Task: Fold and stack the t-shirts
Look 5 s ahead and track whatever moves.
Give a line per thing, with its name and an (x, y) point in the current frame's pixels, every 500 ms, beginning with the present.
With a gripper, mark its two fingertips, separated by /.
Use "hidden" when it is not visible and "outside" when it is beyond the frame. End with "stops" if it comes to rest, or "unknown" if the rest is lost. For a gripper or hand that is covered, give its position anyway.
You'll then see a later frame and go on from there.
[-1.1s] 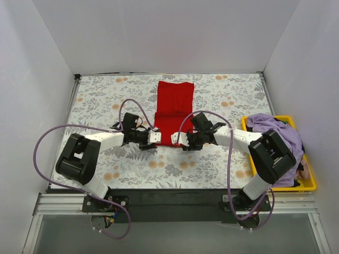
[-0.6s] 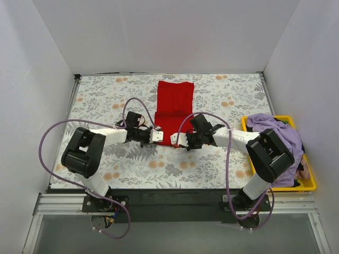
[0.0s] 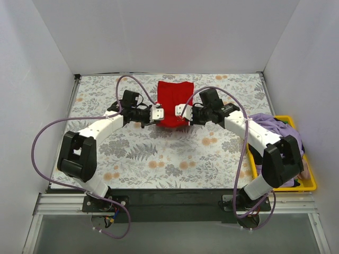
red t-shirt: (174, 104) (175, 121) (174, 142) (174, 138) (173, 137) (173, 135) (173, 134) (173, 132) stops
robot's left gripper: (161, 122)/(161, 123) (159, 138)/(159, 139) (159, 131)/(159, 132) (160, 117)/(160, 118) (160, 118)/(160, 119) (156, 115)/(157, 116) (156, 116)/(157, 118) (150, 104)/(157, 109) (169, 146)/(176, 137) (161, 147)/(167, 136) (141, 115)/(150, 108)
robot's right gripper: (189, 120)/(189, 120) (192, 140)/(192, 140) (195, 134)/(195, 134) (193, 119)/(193, 119) (191, 120)/(191, 120) (188, 113)/(188, 113) (187, 114)/(187, 114) (187, 108)/(193, 95) (177, 138)/(184, 139) (181, 138)/(189, 143) (176, 125)/(188, 117)

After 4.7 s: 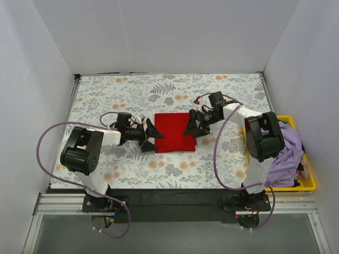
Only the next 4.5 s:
red t-shirt: (175, 132) (175, 132) (186, 126) (212, 110) (232, 100) (240, 100) (247, 100) (251, 100) stops
robot's left gripper: (158, 148)/(165, 137) (133, 111)/(144, 105) (132, 116)/(143, 111) (132, 118)/(144, 112) (131, 118)/(143, 112) (131, 117)/(142, 111) (130, 117)/(142, 110) (130, 117)/(142, 111) (128, 105)/(141, 102) (128, 121)/(141, 119)
robot's right gripper: (183, 134)/(192, 137) (168, 135)/(179, 125) (180, 133)/(189, 122) (217, 110)/(226, 101) (232, 105)/(242, 96) (240, 107)/(252, 102) (245, 107)/(259, 105) (249, 104)/(264, 102) (240, 76)/(256, 69) (204, 131)/(214, 122)

